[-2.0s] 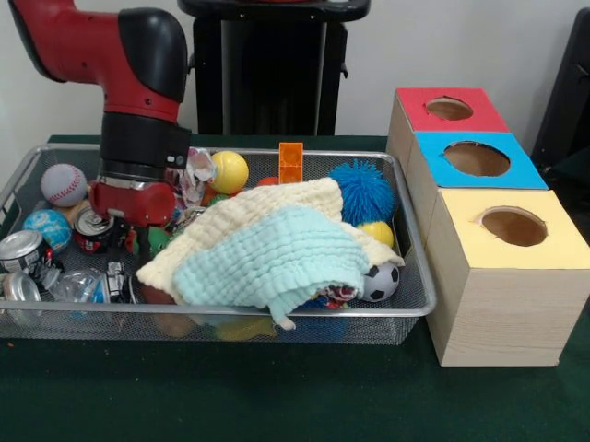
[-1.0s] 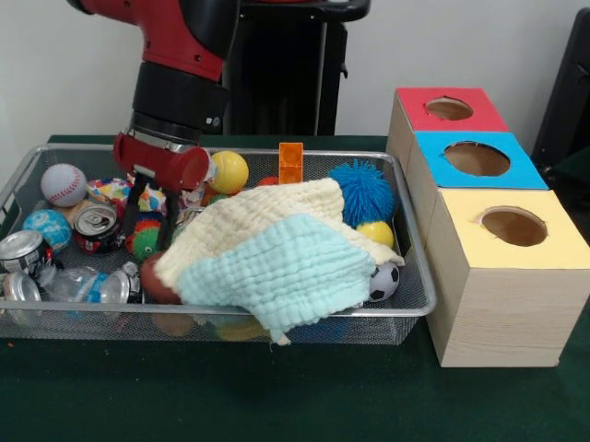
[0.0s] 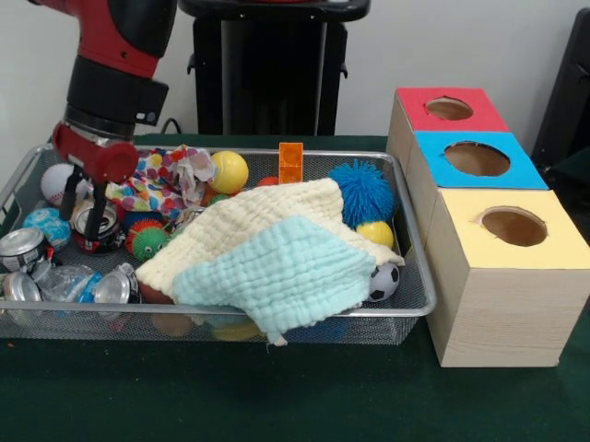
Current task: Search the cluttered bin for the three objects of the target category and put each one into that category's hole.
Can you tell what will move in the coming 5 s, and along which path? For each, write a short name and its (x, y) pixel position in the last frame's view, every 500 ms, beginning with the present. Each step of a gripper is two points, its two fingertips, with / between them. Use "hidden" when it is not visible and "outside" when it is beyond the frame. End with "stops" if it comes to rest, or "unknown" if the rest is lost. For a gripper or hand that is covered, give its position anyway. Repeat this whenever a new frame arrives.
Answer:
crushed clear plastic bottle: (70, 283) (70, 283) (70, 283) (70, 283) (64, 285) (55, 287) (52, 292) (53, 288) (66, 250) (131, 186) (178, 133)
crushed black soda can: (116, 292) (116, 292) (116, 292) (116, 292) (115, 293) (109, 300) (109, 301) (112, 301) (105, 295) (100, 289) (100, 289)
gripper: (81, 233)/(62, 219) (91, 255)/(73, 241) (98, 265)/(79, 253) (106, 272)/(87, 261) (92, 281)/(73, 269) (69, 282)/(51, 270) (56, 285)/(46, 279) (49, 283)/(42, 279) (63, 244)/(55, 240) (124, 179)/(115, 175) (167, 120)/(158, 116)

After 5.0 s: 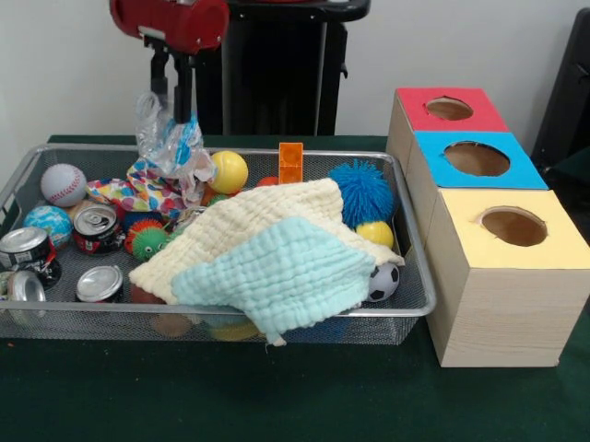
crushed clear plastic bottle: (168, 137) (271, 95) (359, 66) (408, 57) (424, 65) (438, 77) (441, 103) (431, 132) (438, 122) (456, 116) (459, 131)
gripper: (167, 120)/(158, 116) (252, 75)/(241, 72) (366, 47)/(353, 45) (413, 34)/(400, 32) (421, 42)/(409, 40) (445, 59)/(433, 57) (448, 84)/(437, 81) (432, 119)/(422, 116) (443, 111)/(433, 108) (461, 94)/(451, 91) (461, 118)/(452, 114)

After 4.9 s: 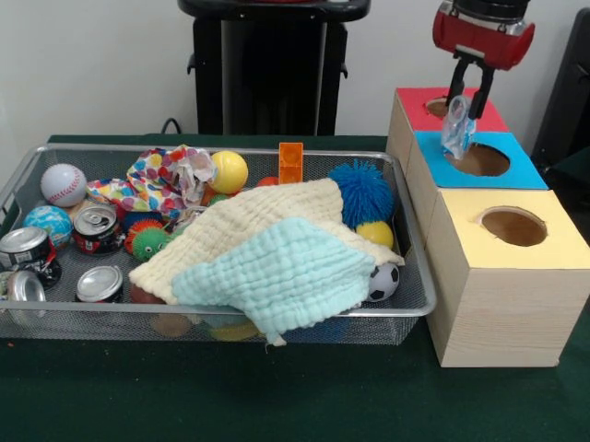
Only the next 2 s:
crushed clear plastic bottle: (458, 129) (463, 140) (469, 138) hidden hidden
gripper: (463, 112)/(454, 109) (466, 125)/(457, 122) (476, 126)/(467, 123) (486, 133)/(457, 121) (480, 130)/(451, 118)

